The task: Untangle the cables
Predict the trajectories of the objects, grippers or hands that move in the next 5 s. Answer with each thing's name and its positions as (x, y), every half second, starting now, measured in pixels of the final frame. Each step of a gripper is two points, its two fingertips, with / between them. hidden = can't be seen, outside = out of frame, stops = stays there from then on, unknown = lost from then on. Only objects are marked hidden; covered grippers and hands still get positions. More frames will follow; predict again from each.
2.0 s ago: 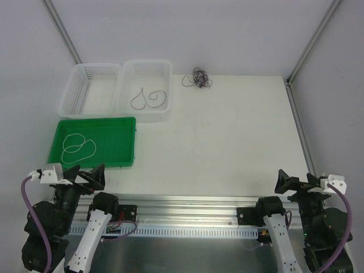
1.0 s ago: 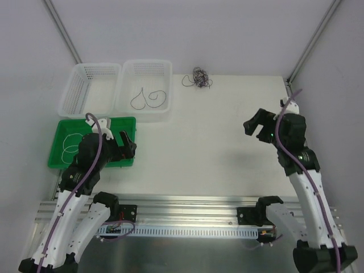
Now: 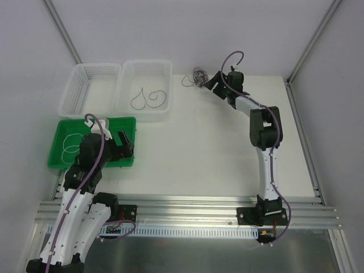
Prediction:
tangled cable bundle: (201, 78) (201, 78) (202, 82) (203, 103) (200, 136) (200, 161) (200, 162) (200, 162) (207, 161) (215, 160) (218, 160)
thin brown cable: (195, 80) (195, 80) (196, 84) (197, 104) (195, 137) (192, 162) (192, 163) (192, 163) (194, 160) (196, 157) (195, 157)
thin brown cable: (201, 78) (201, 78) (202, 82) (203, 103) (200, 136) (200, 161) (200, 162) (200, 162) (207, 161) (215, 160) (218, 160)
robot's left gripper: (113, 147)/(133, 144) (113, 148)/(133, 144) (113, 148)/(133, 144) (118, 148)/(137, 146) (130, 153)/(147, 151) (152, 162)/(168, 163) (164, 166)/(181, 164) (167, 164)/(185, 160) (181, 164)/(185, 164) (172, 158)/(172, 157) (167, 145)/(168, 145)
robot's right gripper: (205, 85)/(214, 91) (204, 83)/(210, 88) (207, 88)/(207, 88) (211, 103)/(211, 103) (203, 146)/(203, 146) (214, 162)/(223, 163) (203, 162)/(217, 162) (198, 161)/(211, 161) (199, 161)/(207, 161) (216, 160)/(216, 160) (234, 150)/(235, 151)

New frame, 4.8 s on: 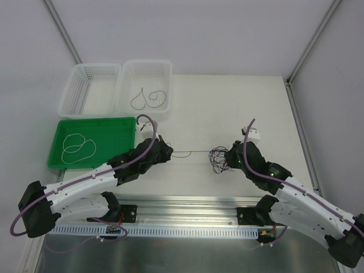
tangled cable bundle: (220, 159) (213, 160) (208, 161) (212, 159) (239, 140) (245, 141) (230, 160) (228, 164) stops
thin brown cable: (197, 155) (193, 161) (190, 165) (189, 163) (191, 151) (197, 152) (206, 165) (208, 167) (206, 167) (205, 168) (199, 167)
thin brown cable: (220, 159) (213, 160) (208, 161) (212, 159) (239, 140) (245, 141) (230, 160) (228, 164) stops
robot's left gripper: (169, 148)/(170, 148) (157, 152)/(157, 152) (159, 157)/(159, 157) (156, 156)/(157, 156) (137, 148)/(137, 148) (144, 152)/(153, 152) (186, 156)/(201, 168) (201, 159)/(215, 165) (207, 169)/(208, 169) (207, 168)/(207, 168) (202, 167)/(203, 167)
robot's right gripper: (227, 154)/(228, 154) (239, 153)/(253, 155) (213, 162)/(231, 161) (215, 162)/(216, 162) (265, 130)/(265, 130) (250, 144)/(250, 144) (235, 157)/(247, 158) (239, 157)/(253, 158) (230, 162)/(245, 162) (220, 163)/(230, 163) (221, 167)/(221, 167)

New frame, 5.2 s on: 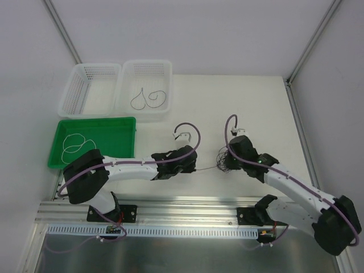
tangled cable bundle: (226, 160) (259, 139) (257, 152) (244, 168) (242, 170) (242, 170) (242, 170) (242, 170) (242, 170) (232, 171) (216, 173)
thin brown cable: (195, 167) (172, 162) (174, 151) (183, 133) (147, 94) (107, 75) (97, 87) (96, 89) stops
thin brown cable: (226, 160) (259, 139) (257, 152) (244, 168) (242, 170) (242, 170) (242, 170) (242, 170) (242, 170) (232, 171) (216, 173)
robot's left gripper: (195, 164)/(195, 164) (167, 157)/(167, 157) (170, 151)/(171, 151) (177, 127)/(177, 127) (136, 72)/(137, 72) (85, 54)/(85, 53) (82, 72)/(84, 71) (77, 83)/(88, 72) (125, 97)/(141, 90) (167, 166)/(183, 170) (164, 167)/(181, 170)
robot's right gripper: (225, 161)/(225, 161) (265, 137)/(265, 137) (244, 164)/(245, 164) (230, 158)/(250, 158) (235, 160)/(255, 158) (232, 167)/(251, 164) (232, 168)/(251, 165) (237, 168)/(257, 168) (234, 168)/(253, 171) (232, 169)/(239, 170) (204, 173)/(204, 173)

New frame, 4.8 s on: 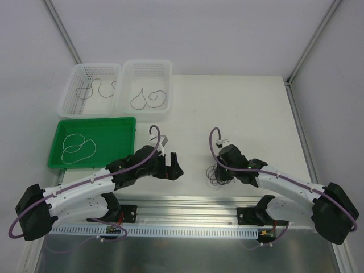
tangled cable bundle: (220, 174) (212, 172) (204, 171) (199, 171) (198, 173) (196, 173) (186, 167) (178, 156) (182, 158) (190, 164) (192, 164)
thin brown cable: (220, 174) (212, 172) (204, 171) (199, 171) (198, 173) (196, 173) (186, 167) (178, 156) (182, 158) (190, 164) (192, 164)
robot's left gripper: (166, 168)/(183, 172) (164, 169)/(181, 171) (180, 166)/(198, 171) (194, 171)/(206, 176) (194, 175)/(194, 175) (192, 174)/(192, 175) (183, 170)/(183, 171) (160, 156)/(161, 156) (162, 159)/(162, 159) (183, 164)/(184, 164) (189, 164)/(190, 164)
robot's right gripper: (217, 175)/(217, 175) (198, 171)/(209, 166) (221, 165)/(236, 164) (226, 168)/(241, 169) (214, 169)/(227, 168) (205, 175)/(214, 171) (209, 172)/(209, 172) (247, 145)/(247, 145) (259, 141)/(260, 141) (212, 163)/(223, 160) (194, 161)/(204, 159)

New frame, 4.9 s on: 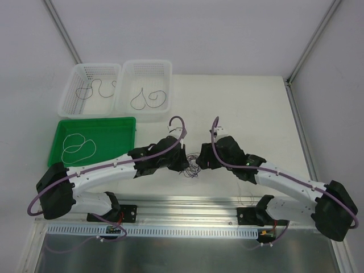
tangled cable bundle: (192, 165) (196, 161) (198, 162) (197, 165) (197, 165) (207, 158) (234, 152) (249, 159) (243, 161) stops
thin brown cable: (192, 165) (194, 161) (195, 161) (196, 163) (196, 164) (196, 157) (195, 148) (153, 138) (146, 127) (139, 124) (122, 99)
robot's left gripper: (189, 164)/(189, 164) (181, 167)/(184, 167) (177, 165)/(186, 168) (186, 166)/(192, 169) (191, 166)/(196, 171) (183, 163)/(184, 163) (147, 147)/(148, 147) (124, 124)/(124, 124) (124, 116)/(125, 116) (144, 106)/(145, 106) (115, 63)/(116, 63)
robot's right gripper: (196, 161)/(206, 159) (200, 162)/(200, 162) (207, 159)/(207, 159) (205, 161)/(205, 161) (204, 161)/(205, 161) (209, 160)/(209, 160) (247, 151)/(247, 151) (259, 159)/(259, 159) (251, 158)/(256, 160) (234, 156)/(253, 159) (232, 161)/(249, 161)

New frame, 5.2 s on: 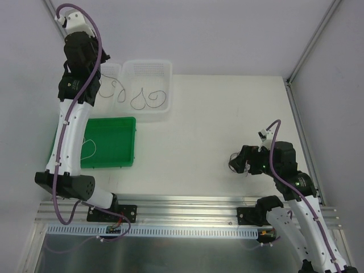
tangled cable bundle: (241, 162) (241, 162) (241, 162) (241, 162) (240, 162) (224, 145) (202, 122) (194, 143) (199, 169) stops
thin brown cable: (112, 83) (92, 79) (103, 96) stops
robot's left gripper: (97, 45)/(98, 44) (80, 53)/(80, 53) (84, 88)/(96, 80) (110, 88)/(127, 78) (136, 133)/(152, 130) (140, 148)/(154, 146) (139, 148)/(154, 147) (139, 148)/(154, 147) (145, 152)/(159, 151) (146, 163)/(161, 161) (149, 168)/(164, 166)
robot's right gripper: (231, 162)/(247, 161) (228, 165)/(245, 163) (229, 164)/(246, 164) (237, 161)/(255, 164) (238, 164)/(250, 169) (231, 162)/(232, 162) (209, 121)/(209, 121) (202, 147)/(202, 147) (197, 165)/(206, 159) (189, 171)/(197, 166) (193, 170)/(193, 170)

